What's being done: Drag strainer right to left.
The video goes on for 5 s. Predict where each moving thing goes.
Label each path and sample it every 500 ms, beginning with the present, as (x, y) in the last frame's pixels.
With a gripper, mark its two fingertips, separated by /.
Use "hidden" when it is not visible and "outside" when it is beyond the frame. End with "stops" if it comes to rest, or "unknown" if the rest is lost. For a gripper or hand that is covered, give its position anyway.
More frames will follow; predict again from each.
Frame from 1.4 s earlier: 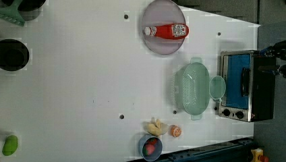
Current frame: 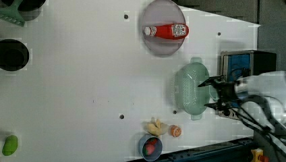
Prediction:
green oval strainer: (193, 89) (193, 89) (193, 89) (186, 89) (176, 90) (163, 94) (151, 93) (138, 90) (127, 89) (116, 89) (116, 91)
black two-finger gripper: (198, 86)/(204, 105) (186, 81)/(190, 99) (182, 80)/(184, 97) (176, 81)/(178, 98) (165, 81)/(166, 100) (151, 86)/(153, 105) (137, 83)/(138, 104) (121, 80)/(122, 102) (109, 79)/(110, 103) (95, 80)/(97, 103) (103, 82)/(107, 104)

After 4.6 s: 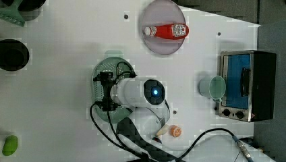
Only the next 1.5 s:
black two-finger gripper: (93, 80)/(95, 103) (104, 82)/(108, 104) (158, 54)/(163, 81) (257, 59)/(261, 85)

